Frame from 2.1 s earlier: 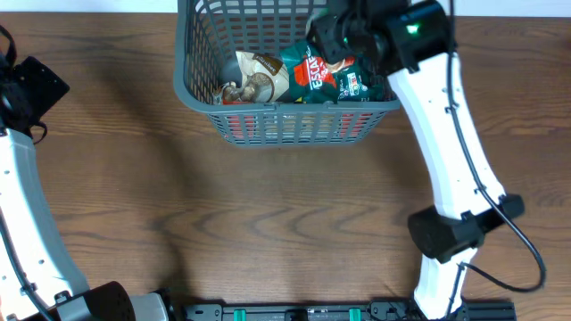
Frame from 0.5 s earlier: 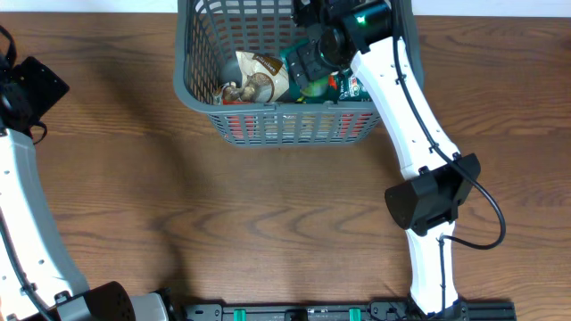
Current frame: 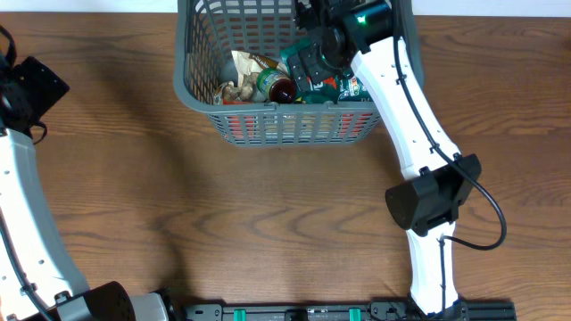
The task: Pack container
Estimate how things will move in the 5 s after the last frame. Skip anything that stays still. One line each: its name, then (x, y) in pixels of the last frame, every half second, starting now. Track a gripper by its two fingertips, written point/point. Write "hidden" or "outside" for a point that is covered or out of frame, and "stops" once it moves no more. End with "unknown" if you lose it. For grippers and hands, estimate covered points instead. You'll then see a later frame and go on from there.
right gripper: (298, 89)/(344, 68) (366, 64)/(379, 18) (443, 99)/(451, 50) (473, 112)/(479, 62) (467, 121)/(493, 82) (457, 136)/(515, 116) (441, 152)/(523, 146) (401, 178)/(471, 164) (385, 192)/(447, 178) (379, 197)/(439, 185) (383, 194)/(444, 185)

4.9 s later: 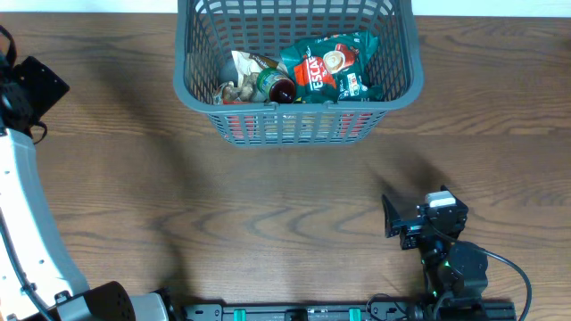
left gripper: outside outside outside outside outside (1, 95)/(0, 152) (46, 124)/(8, 178) (114, 162)/(55, 201) (159, 180)/(101, 203) (176, 187)/(117, 202) (183, 192)/(125, 202)

